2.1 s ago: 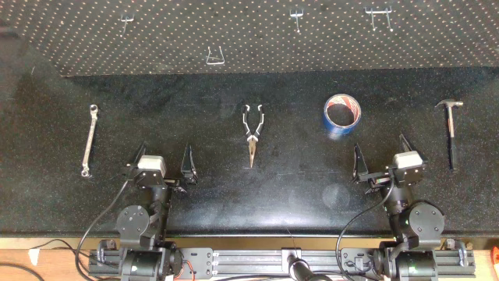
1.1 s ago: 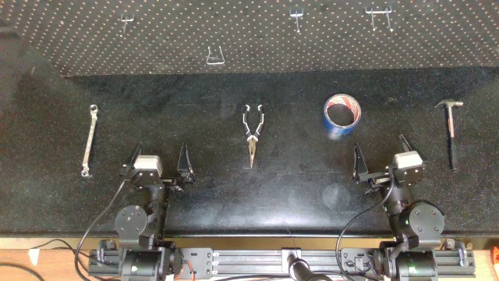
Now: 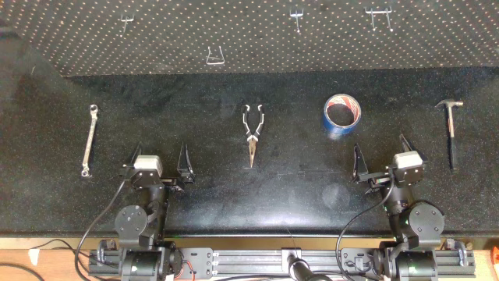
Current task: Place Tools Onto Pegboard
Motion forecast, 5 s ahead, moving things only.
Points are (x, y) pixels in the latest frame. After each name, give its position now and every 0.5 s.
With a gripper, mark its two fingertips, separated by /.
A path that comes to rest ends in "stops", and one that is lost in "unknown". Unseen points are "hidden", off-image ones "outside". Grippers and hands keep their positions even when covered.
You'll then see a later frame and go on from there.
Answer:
silver wrench: (90, 140) (90, 140) (90, 140) (90, 140) (90, 140) (90, 140) (90, 142) (105, 119) (128, 76) (129, 79) (123, 74)
robot's left gripper: (144, 143)/(184, 143) (144, 143)/(184, 143) (144, 143)/(184, 143) (144, 143)/(184, 143) (135, 153)/(175, 151) (74, 165)/(111, 164) (84, 152)/(103, 151) (132, 117)/(133, 117) (134, 93)/(134, 93) (135, 96)/(135, 96) (129, 92)/(130, 92)

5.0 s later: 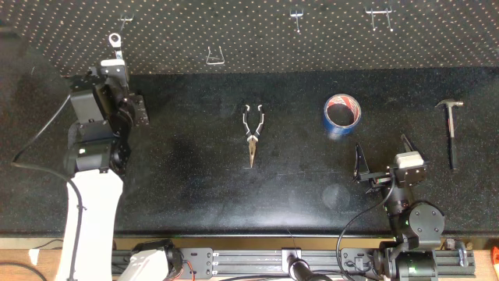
silver wrench: (123, 74) (137, 52) (140, 44) stops
black and white pliers: (253, 133) (253, 133) (253, 133) (253, 133) (253, 133) (253, 133) (253, 133) (215, 101) hidden hidden (212, 56)
robot's left gripper: (129, 92)/(130, 92) (122, 78)/(143, 76) (168, 130)/(208, 122) (234, 115)/(269, 111) (236, 122)/(270, 119) (242, 120)/(262, 119) (243, 121)/(262, 119) (191, 27)/(214, 23) (204, 35)/(226, 36) (193, 48)/(232, 52) (163, 48)/(206, 47)

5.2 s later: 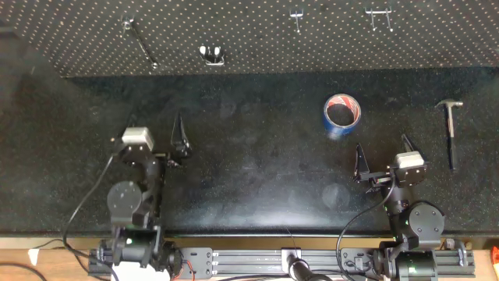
blue tape roll: (342, 114) (342, 114) hidden (342, 114) (329, 73) (305, 38) (300, 30) stops
robot's left gripper: (137, 116)/(179, 114) (147, 143)/(187, 143) stops
robot's right gripper: (359, 140)/(400, 133) (359, 140)/(400, 133) (346, 132)/(386, 123) (299, 107)/(333, 110) (323, 83)/(324, 83) (279, 41)/(280, 40) (279, 36)/(287, 32) (277, 35)/(291, 29) (345, 120)/(388, 113) (435, 151)/(475, 153) (453, 140)/(455, 140)

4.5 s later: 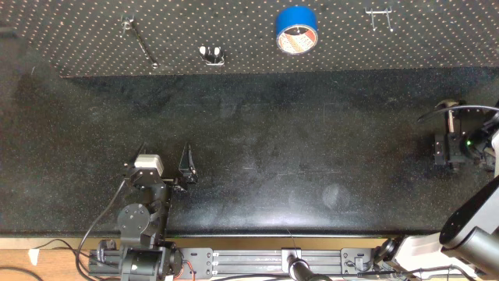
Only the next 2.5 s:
claw hammer: (451, 132) (452, 124) (379, 37) (377, 34) stops
robot's right gripper: (435, 151)/(475, 153) (453, 140)/(455, 140) (379, 57)/(381, 57) (358, 79)/(397, 73) (357, 132)/(400, 121) (365, 138)/(408, 134)

